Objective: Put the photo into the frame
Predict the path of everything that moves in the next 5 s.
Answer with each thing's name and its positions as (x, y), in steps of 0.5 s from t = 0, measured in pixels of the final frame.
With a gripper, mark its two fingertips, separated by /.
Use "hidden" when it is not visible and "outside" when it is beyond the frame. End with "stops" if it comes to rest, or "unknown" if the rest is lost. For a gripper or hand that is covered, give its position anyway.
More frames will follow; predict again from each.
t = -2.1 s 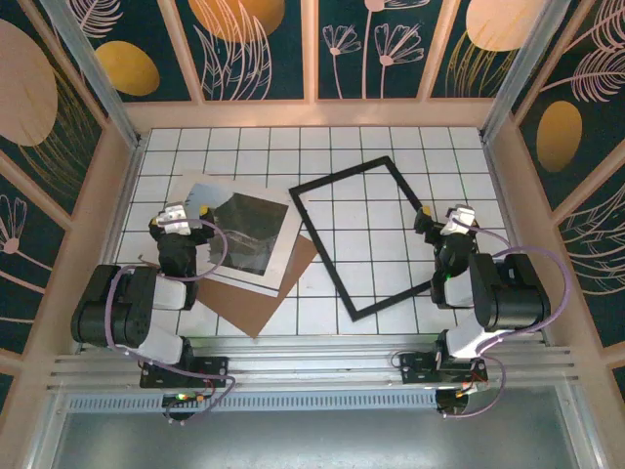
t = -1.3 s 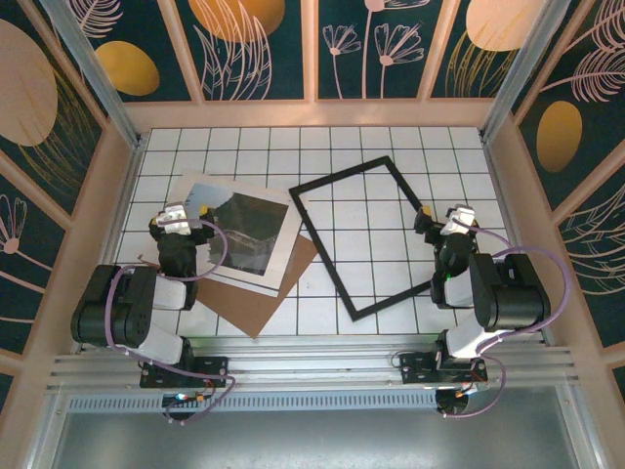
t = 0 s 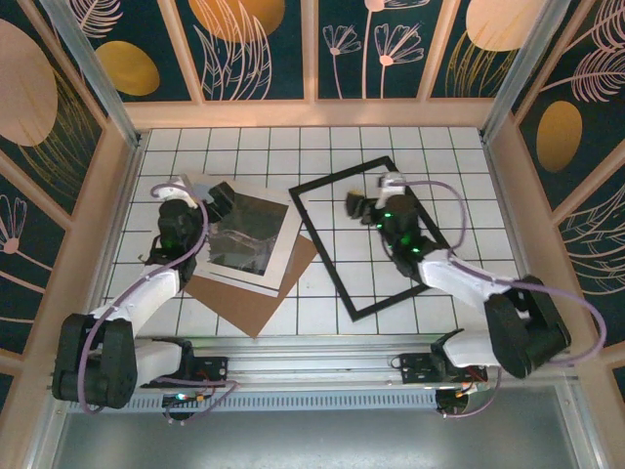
black picture frame: (371, 234) (371, 234) (373, 233) (390, 221) stops
robot's left gripper: (198, 196)/(223, 183) (203, 207)/(230, 193) (202, 208)/(229, 195) (203, 210)/(230, 196) (197, 222)/(223, 206) (192, 237)/(215, 217) (195, 237)/(218, 217) (195, 242)/(218, 223) (196, 242)/(219, 223) (177, 238)/(201, 216) (180, 260)/(205, 238)
robot's right gripper: (354, 192)/(381, 191) (313, 237)/(327, 233) (314, 235)/(321, 233) (335, 207)/(340, 207) (321, 204)/(339, 205) (291, 184)/(311, 184) (294, 183)/(313, 185) (289, 185)/(306, 190) (285, 189)/(300, 192) (285, 177)/(306, 171) (282, 182)/(303, 175)

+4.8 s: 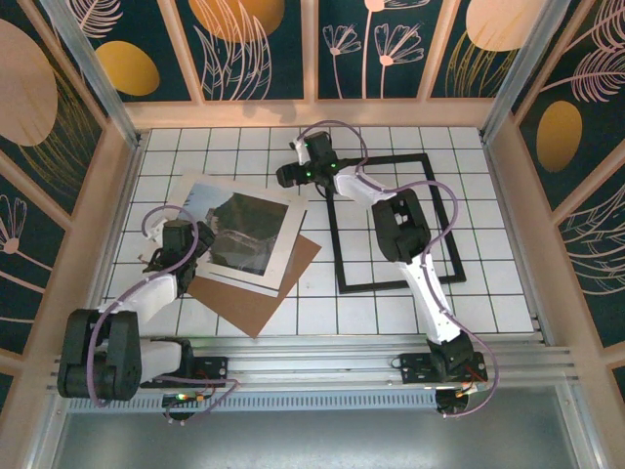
cream mat board: (229, 228) (231, 224) (227, 233) (227, 240) stops
robot's left gripper: (175, 253)/(200, 230) (184, 256)/(209, 234) (189, 239)/(212, 218) (200, 229)/(222, 210) (211, 210)/(233, 194) (175, 225)/(201, 204) (177, 238)/(202, 217) (185, 246)/(209, 225) stops
robot's right gripper: (281, 175)/(303, 168) (284, 187)/(301, 180) (289, 216)/(302, 212) (285, 241)/(295, 238) (291, 217)/(304, 213) (289, 195)/(309, 191) (273, 206)/(291, 201) (268, 204)/(284, 201) (270, 202)/(285, 202) (273, 204)/(286, 205) (272, 205)/(283, 207)

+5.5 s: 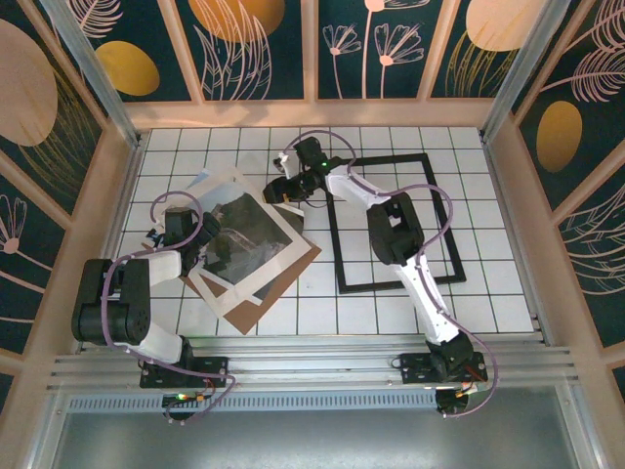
clear plastic sheet: (239, 229) (239, 228) (244, 227) (264, 229) (355, 218) (375, 218) (377, 219) (380, 219) stops
robot's left gripper: (186, 242)/(209, 222) (186, 242)/(209, 222) (187, 241)/(210, 221) (190, 219)/(211, 200) (198, 216)/(217, 198) (212, 220)/(234, 203) (216, 220)/(239, 204) stops
robot's right gripper: (264, 201)/(276, 199) (260, 201)/(274, 196) (265, 196)/(268, 195) (285, 201)/(285, 201) (372, 199)/(372, 199) (394, 203)/(394, 203) (398, 204)/(398, 205) stops

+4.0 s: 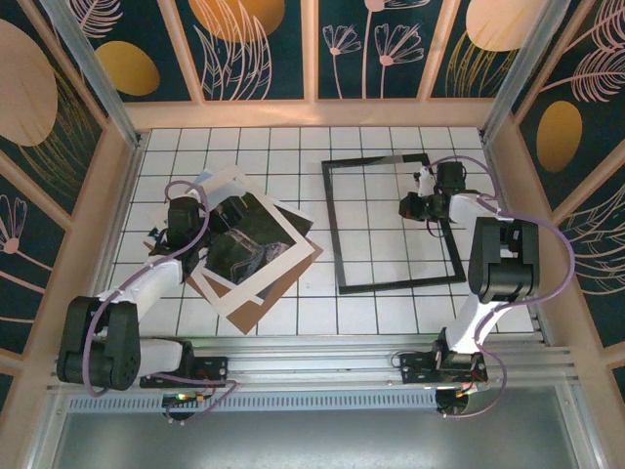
robot's right gripper: (400, 209)/(400, 210) (402, 207)/(402, 207) (401, 206)/(401, 206) (401, 203)/(401, 203) (403, 203)/(403, 203) (406, 204)/(406, 204) (406, 204)/(407, 204) (406, 205)/(407, 205) (407, 205)/(408, 205) (411, 203)/(411, 203) (415, 204)/(415, 204)

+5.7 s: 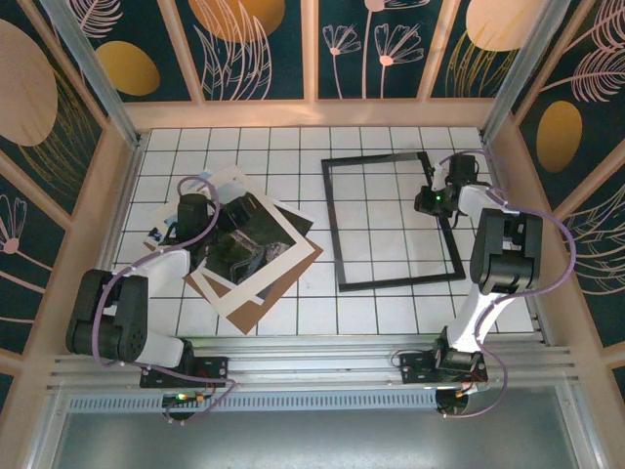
robot's left gripper: (227, 218)/(250, 204) (273, 208)/(297, 207) (291, 209)/(316, 213) stops

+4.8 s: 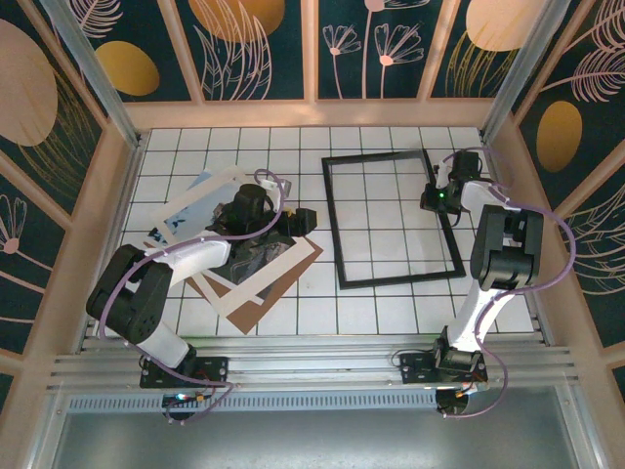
robot's right gripper: (424, 203)/(424, 203) (424, 204)/(424, 204) (423, 204)/(424, 204) (422, 203)/(424, 203) (423, 203)/(423, 203) (423, 203)/(423, 203) (422, 203)/(423, 203) (420, 202)/(430, 206) (420, 203)/(432, 208) (427, 200)/(439, 206) (439, 191)/(456, 198)

